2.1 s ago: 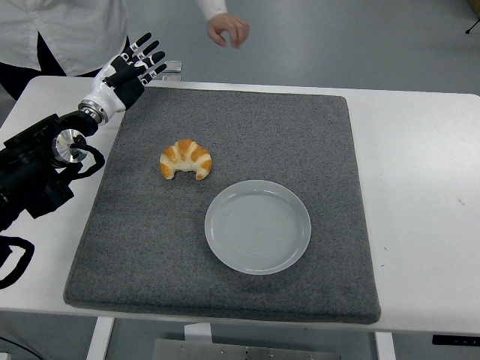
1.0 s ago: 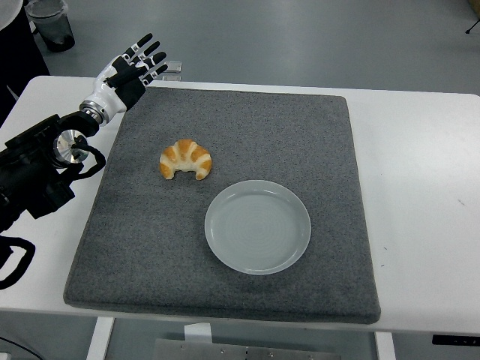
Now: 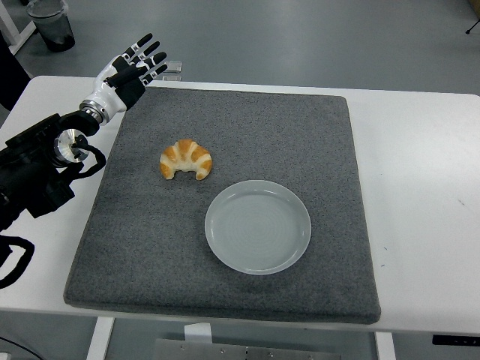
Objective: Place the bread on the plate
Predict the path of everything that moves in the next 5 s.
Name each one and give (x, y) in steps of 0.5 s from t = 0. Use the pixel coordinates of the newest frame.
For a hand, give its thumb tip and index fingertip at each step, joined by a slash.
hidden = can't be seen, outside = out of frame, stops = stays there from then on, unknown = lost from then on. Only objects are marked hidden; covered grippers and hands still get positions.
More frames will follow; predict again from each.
black and white robot hand: (164, 56)/(151, 34) (189, 46)/(173, 12) (208, 72)/(203, 13) (195, 119)/(209, 56) (170, 164)/(201, 110) (175, 177)/(208, 125) (188, 181)/(217, 132) (193, 183)/(222, 136) (197, 174)/(220, 145) (200, 168)/(216, 151) (198, 165)/(213, 150)

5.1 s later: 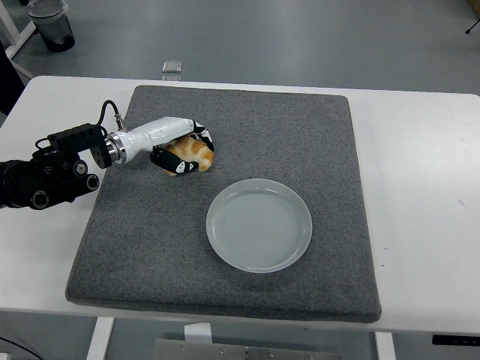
croissant bread: (187, 154) (167, 88) (166, 46) (242, 64) (290, 129) (286, 179) (272, 223) (266, 222) (265, 226) (264, 224) (263, 220)
black and white robot hand: (198, 165)/(213, 150) (179, 100)/(195, 83) (179, 60)/(196, 42) (254, 78)/(275, 62) (297, 143)/(323, 133) (290, 191)/(316, 184) (275, 234)/(299, 228) (271, 233)/(293, 226) (269, 236)/(292, 229) (269, 236)/(300, 220) (268, 237)/(312, 204)

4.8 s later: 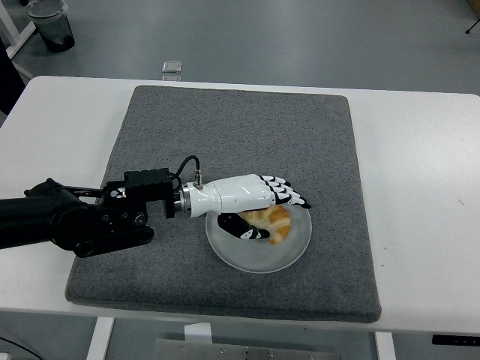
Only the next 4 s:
black and white robot hand: (269, 235)/(311, 207) (267, 239)/(313, 200) (268, 237)/(312, 188) (271, 198)/(303, 135) (250, 100)/(256, 38) (202, 37)/(195, 0) (172, 29)/(154, 0) (157, 30)/(144, 2) (154, 34)/(141, 7)

